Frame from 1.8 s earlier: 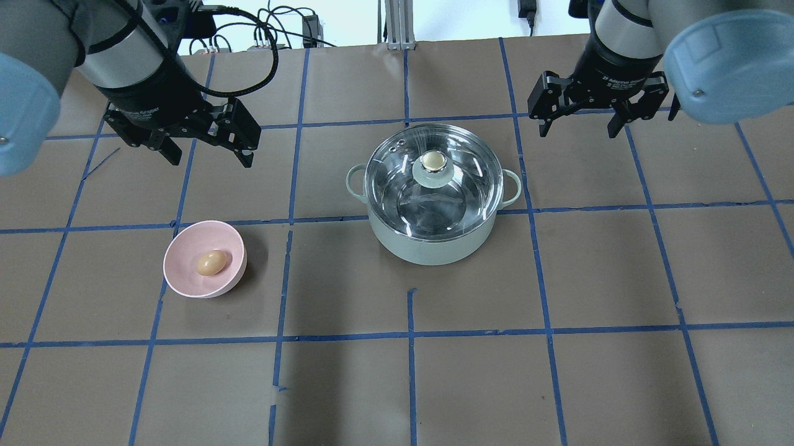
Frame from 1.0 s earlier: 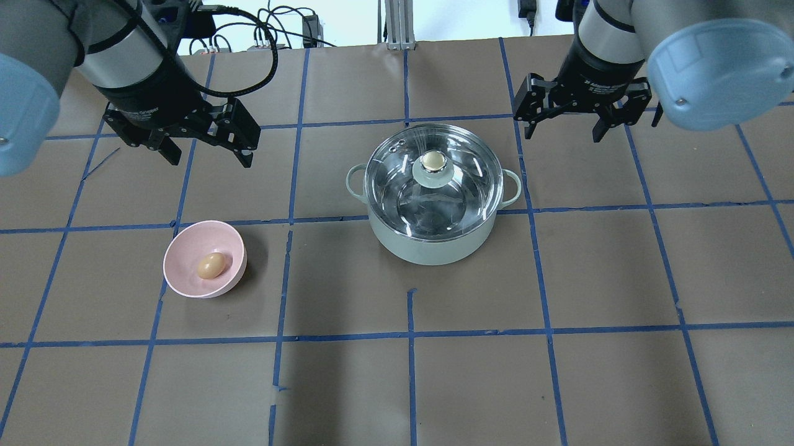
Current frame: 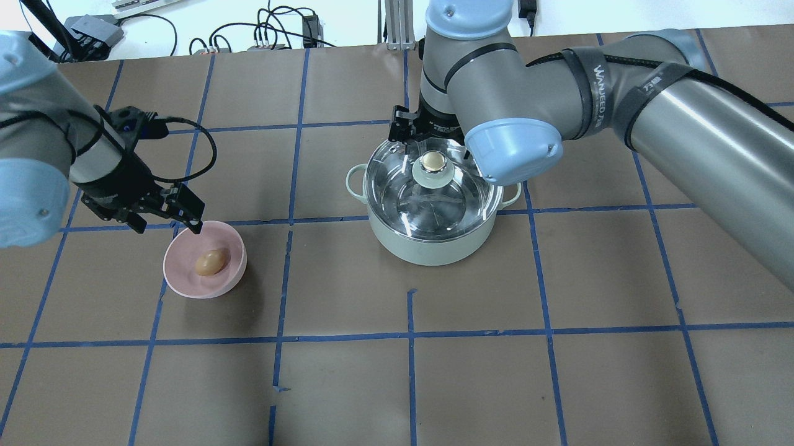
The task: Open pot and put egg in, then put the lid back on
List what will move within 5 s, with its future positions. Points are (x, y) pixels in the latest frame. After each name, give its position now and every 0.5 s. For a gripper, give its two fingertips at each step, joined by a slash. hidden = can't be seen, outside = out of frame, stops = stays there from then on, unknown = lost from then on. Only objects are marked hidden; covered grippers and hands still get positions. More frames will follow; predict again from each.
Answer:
glass pot lid: (434, 182) (434, 182) (434, 182) (434, 182) (438, 168) (493, 142) (561, 115) (589, 113) (595, 114) stops
robot's left gripper: (147, 227)/(199, 228) (170, 257)/(215, 256) (176, 265)/(221, 262) (179, 264)/(224, 261) (181, 265)/(225, 263) (183, 272)/(226, 269) (183, 274)/(226, 270) (182, 269)/(226, 266) (181, 262)/(224, 259) stops
robot's right gripper: (413, 148)/(465, 153) (413, 156)/(460, 159) (415, 161)/(457, 164) (422, 166)/(449, 167) (425, 150)/(454, 151) (476, 112)/(506, 113) (550, 91)/(583, 93) (579, 88)/(612, 89) (585, 89)/(619, 90) stops

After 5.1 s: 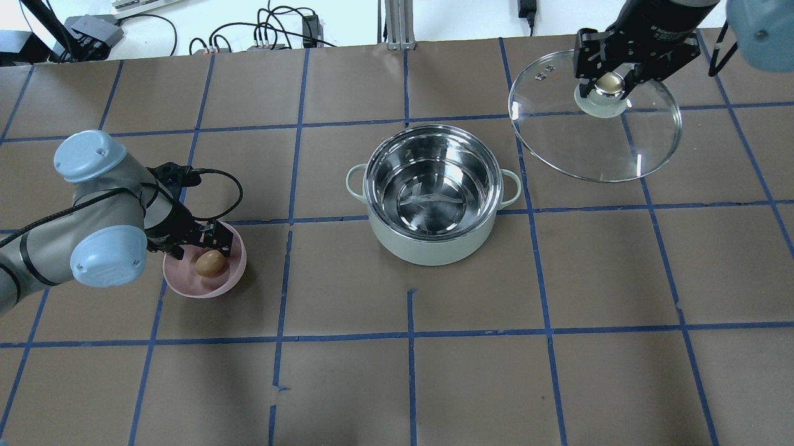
glass pot lid: (595, 115) (592, 122) (591, 123) (589, 123) (588, 124) (588, 124) (587, 124) (587, 124) (586, 127) (586, 131) (587, 137)
robot's left gripper: (185, 256)/(228, 253) (186, 256)/(229, 253) (187, 256)/(229, 253) (188, 253)/(230, 250) (194, 253)/(235, 249) (193, 254)/(233, 251) (196, 259)/(230, 256) (199, 262)/(229, 259) (201, 264)/(229, 261) (202, 263)/(229, 261) (195, 261)/(222, 260)
robot's right gripper: (585, 91)/(619, 93) (583, 97)/(617, 99) (580, 98)/(613, 101) (579, 99)/(612, 101) (579, 99)/(612, 101) (579, 99)/(612, 101) (578, 99)/(611, 101) (578, 99)/(611, 102) (577, 102)/(610, 104) (577, 107)/(610, 109) (577, 114)/(611, 116)

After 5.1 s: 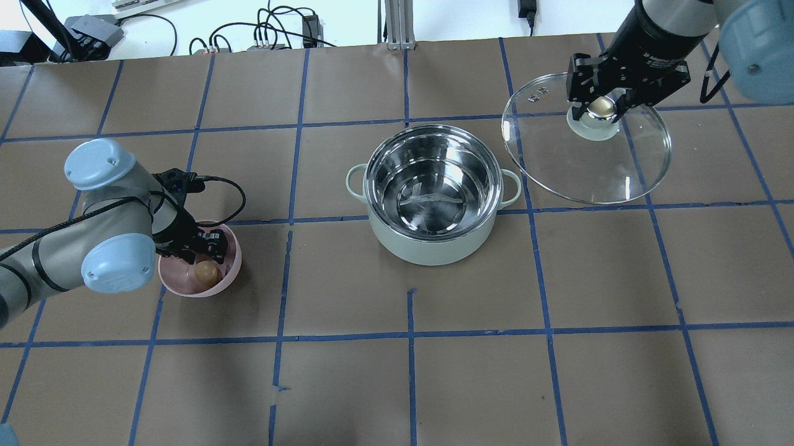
brown egg: (207, 273) (207, 272) (207, 271) (207, 272) (208, 272) (208, 273) (208, 274) (207, 272) (205, 251) (236, 217) (353, 190)
robot's left gripper: (195, 261)/(222, 260) (195, 260)/(222, 259) (196, 262)/(223, 261) (195, 264)/(224, 263) (197, 271)/(226, 269) (198, 273)/(227, 271) (202, 272)/(224, 271) (202, 270)/(224, 269) (189, 257)/(213, 255) (219, 211)/(245, 209) (345, 171)/(371, 172)

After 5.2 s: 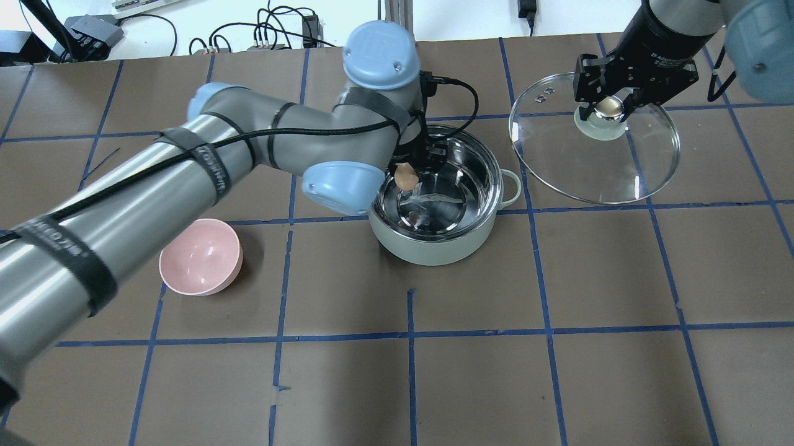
glass pot lid: (594, 138) (603, 138) (600, 136) (595, 135) (536, 147) (471, 160) (427, 172) (428, 179) stops
brown egg: (406, 177) (426, 187) (424, 191) (420, 194) (411, 197) (401, 200) (394, 203) stops
robot's left gripper: (393, 171)/(417, 174) (419, 180)/(442, 184) (406, 171)/(449, 181) (327, 163)/(383, 174) (227, 173)/(290, 177) (216, 182)/(281, 185) (215, 184)/(280, 186) (214, 180)/(279, 182) stops
robot's right gripper: (585, 114)/(619, 115) (594, 114)/(628, 116) (595, 115)/(628, 115) (586, 112)/(619, 113) (519, 112)/(552, 115) (440, 131)/(470, 135) (417, 144)/(446, 148) (417, 157)/(445, 160) stops

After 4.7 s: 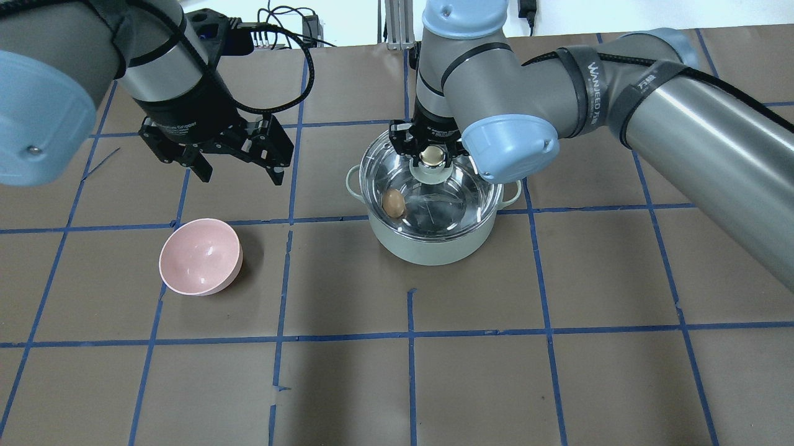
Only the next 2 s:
robot's right gripper: (419, 161)/(447, 162) (420, 163)/(448, 164) (417, 163)/(452, 163) (429, 137)/(483, 139) (495, 117)/(555, 124)

